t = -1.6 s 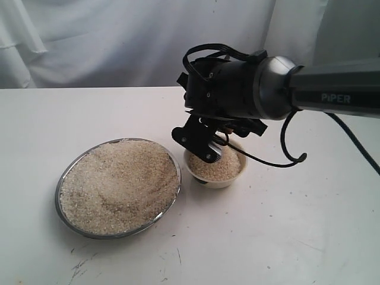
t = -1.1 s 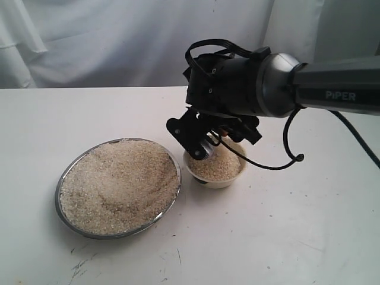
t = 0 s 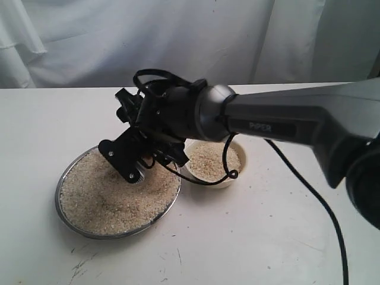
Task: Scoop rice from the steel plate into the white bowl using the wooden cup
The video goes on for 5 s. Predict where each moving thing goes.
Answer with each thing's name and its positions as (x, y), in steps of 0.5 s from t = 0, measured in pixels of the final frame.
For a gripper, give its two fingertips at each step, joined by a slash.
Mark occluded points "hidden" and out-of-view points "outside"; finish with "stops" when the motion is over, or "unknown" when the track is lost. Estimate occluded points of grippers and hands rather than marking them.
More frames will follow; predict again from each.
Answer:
wooden cup: hidden hidden hidden (129, 176) (149, 144) (168, 112) (221, 126) (234, 127) (228, 128) (226, 126) (225, 123)
robot's right gripper: (163, 146)/(136, 118) (158, 154)/(124, 135) (151, 174)/(124, 146) (128, 195)/(109, 159) (121, 163)/(122, 126) (174, 131)/(172, 95) (234, 143)/(224, 108) (250, 136)/(231, 105) (244, 137)/(219, 109) (243, 132)/(213, 106) (245, 122)/(212, 100)

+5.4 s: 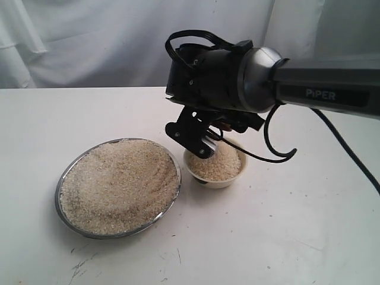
wooden cup: (223, 119) (220, 123) (202, 99) (184, 75) (278, 116) (288, 136) (286, 144) (274, 137) (263, 155) (237, 191) (232, 196)
robot's right gripper: (242, 115)/(208, 94) (236, 124)/(205, 98) (206, 117)/(213, 77) (172, 94)/(202, 64) (254, 121)/(300, 116) (276, 134)/(320, 135) (266, 152)/(306, 158) (263, 136)/(301, 142) (242, 151)/(279, 141) (221, 208)/(249, 176) (215, 211)/(240, 180)

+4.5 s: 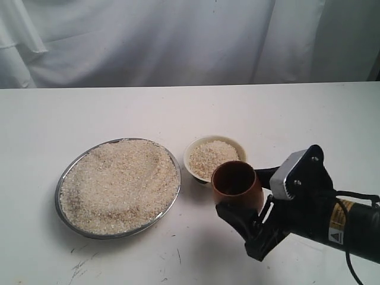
wooden cup: (237, 191) (232, 196) (226, 200) (222, 205) (224, 208) (259, 167) (289, 135) (276, 139) (269, 138) (266, 139) (266, 139)
robot's right gripper: (221, 208)/(249, 176) (215, 211)/(240, 180) (230, 206)/(256, 180) (206, 213)/(226, 187) (210, 226)/(229, 198) (249, 159)/(276, 141) (271, 141)/(304, 132) (261, 145)/(290, 139) (253, 146)/(280, 136) (250, 148)/(277, 137) (251, 144)/(277, 133)

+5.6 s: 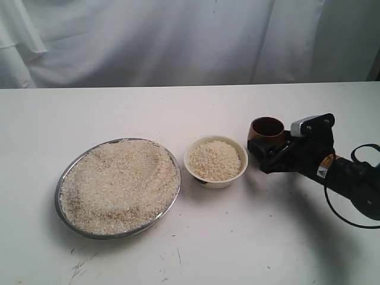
robot's right gripper: (251, 145)/(278, 134) (246, 149)/(272, 137) (242, 150)/(274, 135) (240, 142)/(273, 124) (243, 127)/(277, 106) (253, 101)/(287, 78) (266, 94)/(270, 92) (285, 94)/(285, 94) (362, 53)/(362, 53) outside outside

